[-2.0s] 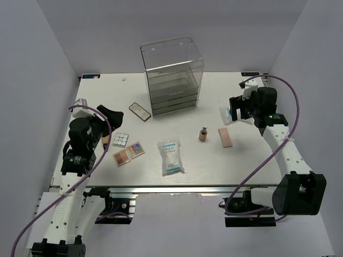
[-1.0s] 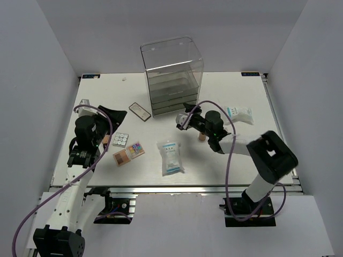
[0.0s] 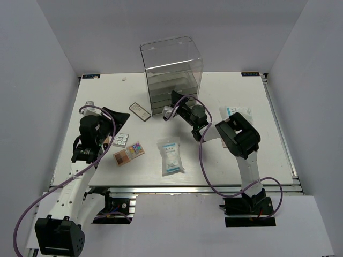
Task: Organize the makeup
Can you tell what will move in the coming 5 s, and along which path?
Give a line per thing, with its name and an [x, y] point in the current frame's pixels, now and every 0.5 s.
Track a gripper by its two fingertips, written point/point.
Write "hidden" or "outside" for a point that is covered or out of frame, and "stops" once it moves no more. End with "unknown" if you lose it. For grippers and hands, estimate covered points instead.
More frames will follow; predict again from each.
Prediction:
clear acrylic makeup organizer: [172, 74] [172, 74] [175, 76] [175, 76] [175, 76] [175, 75] [177, 74] [178, 72] stops
robot's left gripper: [124, 121]/[129, 114] [127, 119]/[131, 112] [138, 117]/[143, 111] [150, 103]/[156, 99] [157, 91]/[162, 88] [164, 88]/[165, 87] [166, 77]/[166, 76] [167, 71]/[167, 70] [167, 69]/[167, 68] stops
robot's right gripper: [172, 93]/[173, 91] [173, 92]/[173, 92] [179, 92]/[179, 92] [181, 89]/[181, 89] [181, 89]/[181, 89] [181, 88]/[182, 87] [185, 98]/[197, 82] [195, 132]/[205, 118] [206, 123]/[217, 115] [223, 116]/[231, 105] [234, 120]/[239, 109]

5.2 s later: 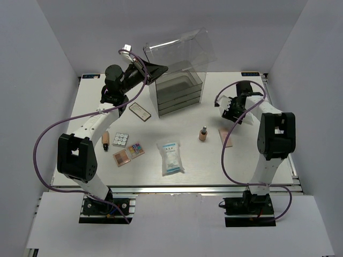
white cotton pad pack: [236, 115] [234, 113] [207, 103] [185, 85] [178, 83] [173, 86] stops
robot's right gripper: [236, 122]/[239, 112] [237, 112]/[237, 111] [217, 98]/[217, 98] [187, 89]/[187, 89] [179, 73]/[179, 73] [176, 78]/[181, 68] [185, 90]/[190, 76] [190, 148]/[184, 134] [181, 160]/[172, 151] [178, 160]/[172, 155] [174, 157]/[174, 157]

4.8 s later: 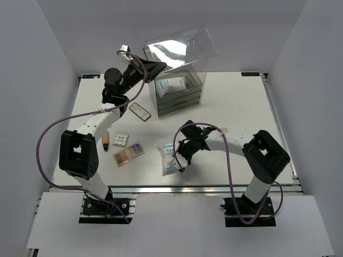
white cotton pad pack: [170, 158] [168, 147] [179, 112] [177, 80] [174, 79] stops
robot's left gripper: [165, 64]/[165, 63] [165, 63]/[165, 63] [165, 63]/[165, 62] [165, 63]/[165, 62] [165, 62]/[165, 62] [165, 64]/[165, 63] [165, 67]/[165, 66] [160, 74]/[162, 68] [147, 100]/[148, 98] [139, 118]/[142, 115] [137, 122]/[141, 118]
robot's right gripper: [174, 157]/[173, 157] [171, 148]/[171, 148] [180, 116]/[180, 116] [178, 84]/[178, 84] [173, 84]/[178, 71] [188, 87]/[189, 84] [187, 68]/[188, 65] [187, 66]/[189, 63] [188, 66]/[189, 62] [189, 75]/[191, 71] [190, 82]/[192, 79]

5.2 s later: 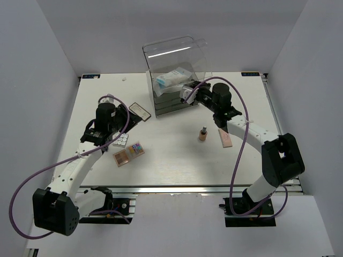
robot's left gripper: [137, 122]/[141, 118] [139, 122]/[143, 118] [165, 115]/[168, 111] [177, 106]/[179, 102] [177, 98]/[178, 94] [178, 99]/[179, 96] [177, 103]/[178, 102] [176, 105]/[177, 103] [177, 103]/[179, 98] [178, 101]/[179, 98] [177, 98]/[177, 97]
robot's right gripper: [190, 84]/[192, 80] [192, 104]/[194, 97] [194, 107]/[200, 97] [205, 100]/[212, 93] [212, 100]/[220, 93] stops

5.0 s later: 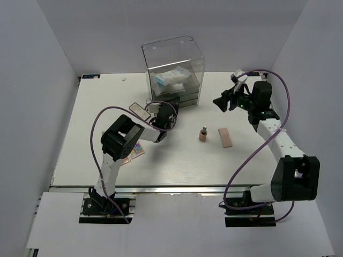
robot's left gripper: [178, 98]/[178, 97] [177, 104]/[177, 103] [179, 113]/[180, 109] [175, 115]/[176, 108] [154, 126]/[158, 120] [130, 131]/[137, 124] [124, 133]/[132, 125] [119, 135]/[126, 126] [111, 137]/[119, 128] [108, 137]/[116, 128] [106, 137]/[114, 128]
robot's right gripper: [213, 100]/[222, 94] [214, 100]/[222, 94] [212, 106]/[221, 97] [211, 126]/[217, 113] [210, 141]/[217, 129] [205, 143]/[210, 130] [198, 136]/[202, 125] [200, 135]/[202, 129] [182, 105]/[183, 98] [183, 103]/[183, 95] [188, 107]/[185, 92]

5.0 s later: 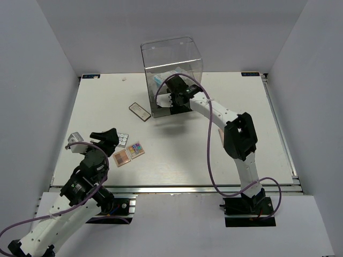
foundation tube with black cap: hidden hidden [106, 140] [106, 140] [108, 137] [118, 129] [156, 119] [168, 105] [173, 102] [175, 106] [175, 106]
robot's left gripper: [106, 137]/[114, 128] [108, 133]/[111, 130] [98, 134]/[110, 123] [97, 139]/[111, 133] [104, 141]/[109, 139] [111, 124]/[116, 121] [157, 126]/[159, 120] [168, 103]/[168, 97] [173, 104]/[172, 98] [172, 100]/[171, 91] [169, 94]/[169, 94]
robot's right gripper: [187, 106]/[185, 92] [184, 107]/[182, 93] [192, 118]/[196, 101] [197, 125]/[201, 111] [198, 125]/[203, 111] [199, 125]/[204, 111] [203, 117]/[211, 105] [210, 117]/[218, 105] [211, 117]/[220, 105] [210, 118]/[218, 105] [206, 125]/[207, 119]

